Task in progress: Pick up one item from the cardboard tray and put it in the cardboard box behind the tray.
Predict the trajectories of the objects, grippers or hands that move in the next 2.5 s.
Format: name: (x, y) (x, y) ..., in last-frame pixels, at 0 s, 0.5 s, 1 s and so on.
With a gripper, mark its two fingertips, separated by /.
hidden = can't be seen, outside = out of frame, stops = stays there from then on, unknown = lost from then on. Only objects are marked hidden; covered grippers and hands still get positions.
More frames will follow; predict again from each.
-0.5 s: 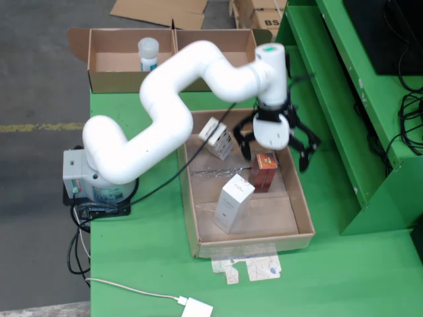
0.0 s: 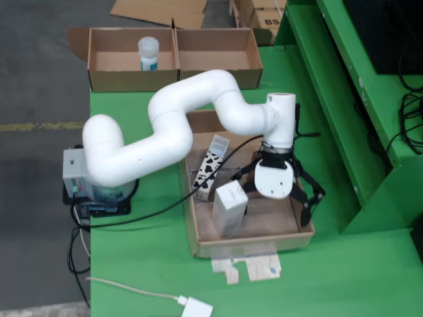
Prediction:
tall white carton: (229, 209) (221, 214) (213, 219) (208, 222) stops
black two-finger gripper: (243, 213)/(304, 225) (222, 253)/(286, 261) (201, 293)/(267, 296) (188, 316)/(256, 316) outside outside

